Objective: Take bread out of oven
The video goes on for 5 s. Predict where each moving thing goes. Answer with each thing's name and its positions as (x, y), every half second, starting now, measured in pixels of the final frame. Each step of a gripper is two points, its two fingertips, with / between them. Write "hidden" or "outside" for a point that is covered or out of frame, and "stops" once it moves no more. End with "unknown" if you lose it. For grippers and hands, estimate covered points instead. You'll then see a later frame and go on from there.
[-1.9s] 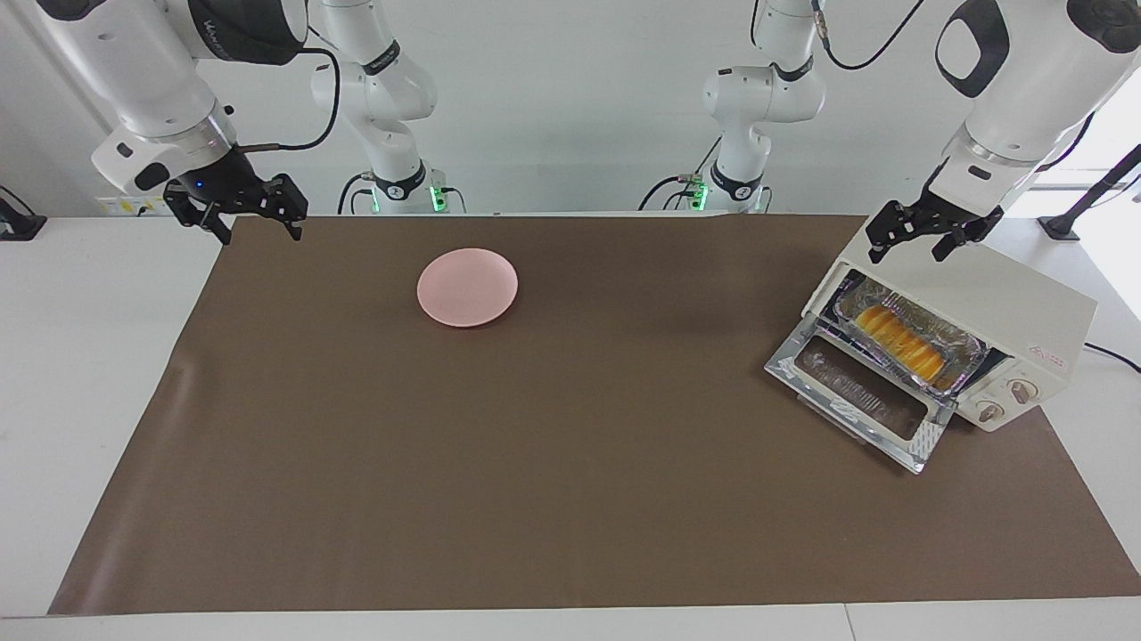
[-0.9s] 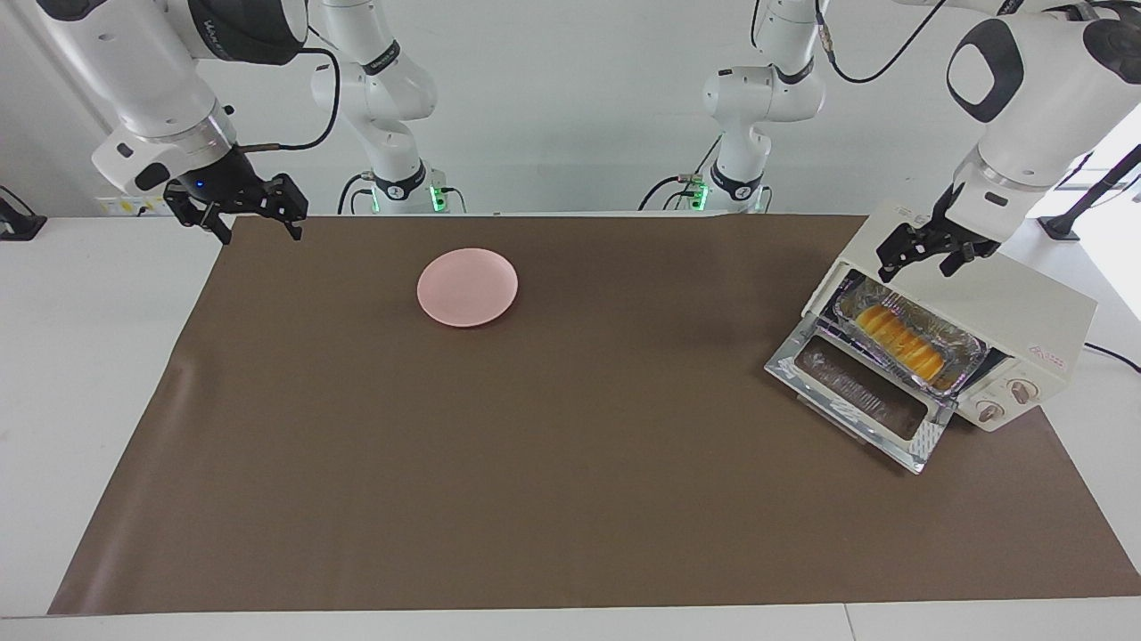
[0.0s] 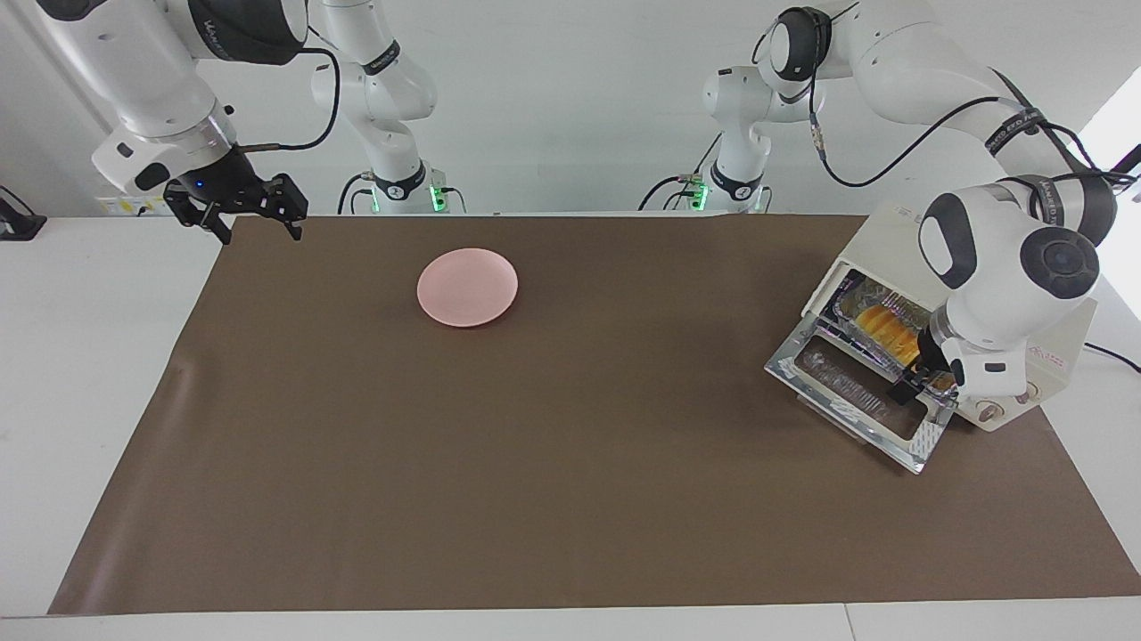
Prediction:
ridged yellow bread: (899, 342) (899, 342) (899, 342) (897, 345) (884, 357) (795, 392) (629, 361) (604, 367) (604, 372) stops
foil tray: (904, 340) (904, 340) (904, 340) (904, 342) (893, 351) (804, 382) (643, 352) (615, 362) (612, 366) stops
robot's left gripper: (899, 393)/(932, 355) (876, 396)/(903, 355) (871, 389)/(897, 349) (872, 372)/(881, 360) (875, 375)/(875, 375) (757, 395)/(758, 394) (599, 353)/(600, 352) (578, 362)/(579, 362) (568, 369)/(585, 369) (601, 367)/(655, 357) (822, 308)/(874, 289)
robot's right gripper: (230, 238)/(295, 235) (230, 238)/(295, 235) (230, 238)/(295, 235) (230, 238)/(295, 235) (230, 238)/(295, 235) (230, 238)/(295, 235) (228, 238)/(293, 235) (227, 238)/(292, 235) (228, 238)/(293, 235) (241, 239)/(307, 236) (348, 272)/(410, 272)

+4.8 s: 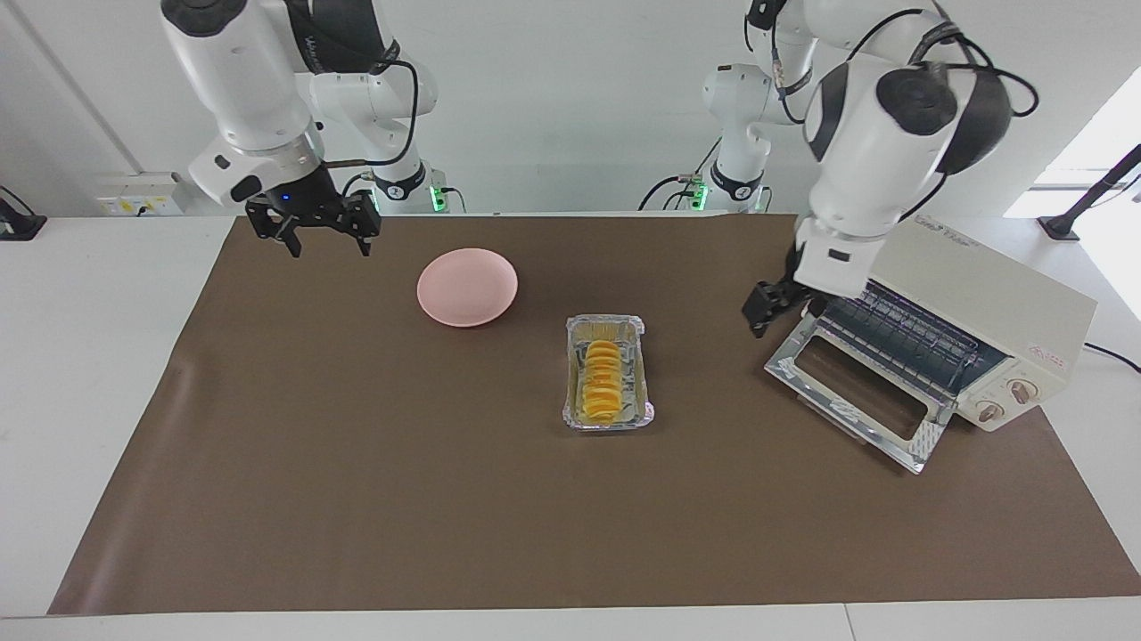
ridged yellow bread: (603, 379) (603, 379) (603, 379) (603, 379) (605, 378) (599, 379) (581, 385) (522, 407) (469, 428) stops
foil tray: (606, 372) (606, 372) (606, 372) (606, 372) (611, 371) (606, 370) (591, 378) (529, 399) (472, 419) stops
robot's left gripper: (762, 331)/(815, 312) (873, 271)/(928, 261) (866, 251)/(921, 245) (864, 246)/(920, 242) (859, 246)/(916, 243) (863, 255)/(921, 251) stops
robot's right gripper: (299, 252)/(363, 251) (453, 315)/(510, 315) (531, 366)/(581, 372) (532, 381)/(580, 386) (550, 378)/(585, 381) (567, 382)/(567, 382) (556, 384)/(557, 384) (469, 412)/(470, 412) (430, 431)/(431, 431) (419, 436)/(420, 436) (407, 438)/(438, 437)

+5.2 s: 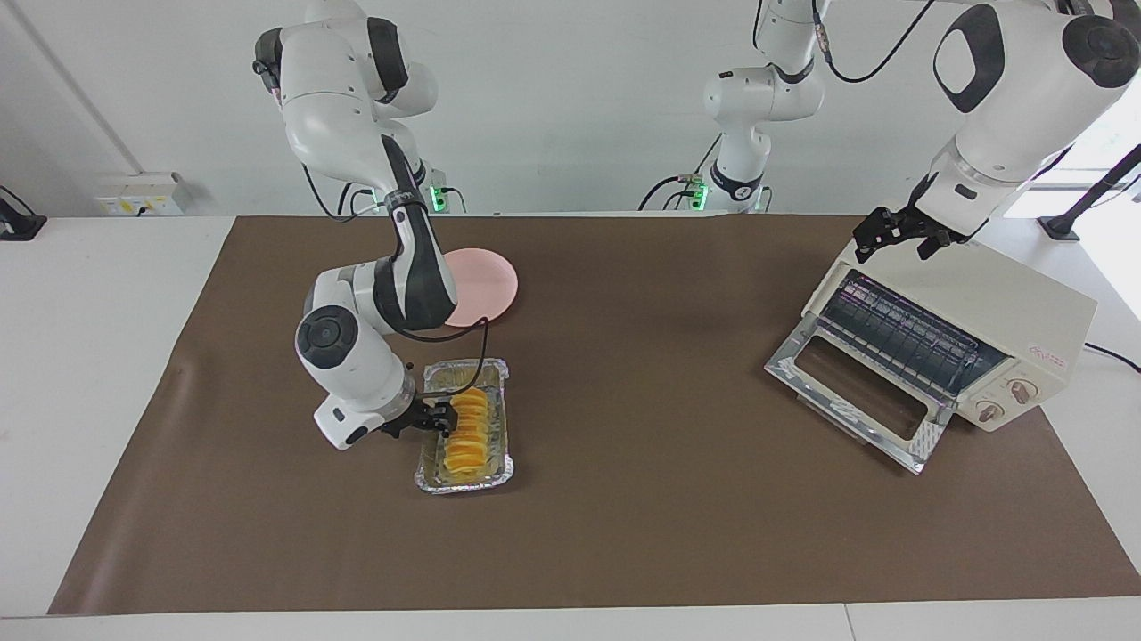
ridged yellow bread: (467, 433) (464, 436) (463, 436) (463, 437) (459, 439) (450, 422) (447, 359) (454, 306) (462, 295) (479, 291) (478, 293)
robot's right gripper: (399, 433)/(443, 433) (402, 409)/(455, 409) (428, 415)/(480, 415) (435, 424)/(482, 423) (452, 426)/(467, 426) (446, 413)/(453, 413) (437, 349)/(444, 349) (454, 286)/(460, 286) (458, 284)/(464, 284) (477, 279)/(483, 279) (473, 283)/(487, 283)

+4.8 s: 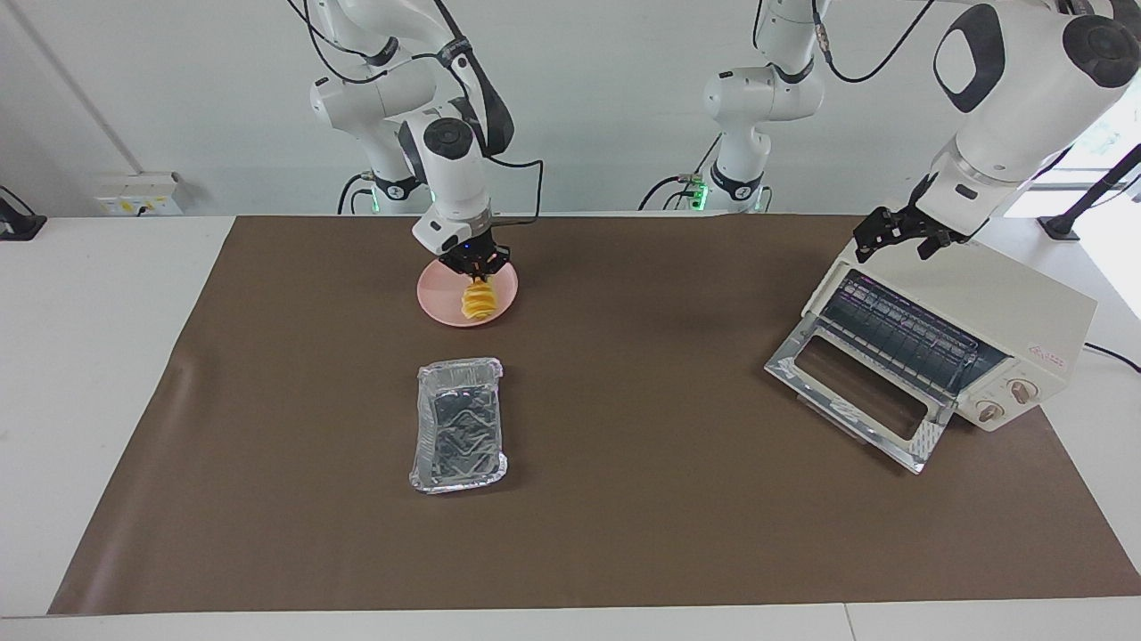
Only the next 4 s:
robot's right gripper: (478, 283)/(483, 283) (461, 281)/(498, 281) (439, 276)/(489, 278) (327, 275)/(387, 271) (256, 204)/(322, 201) (236, 213)/(303, 211) (246, 236)/(311, 233) stops

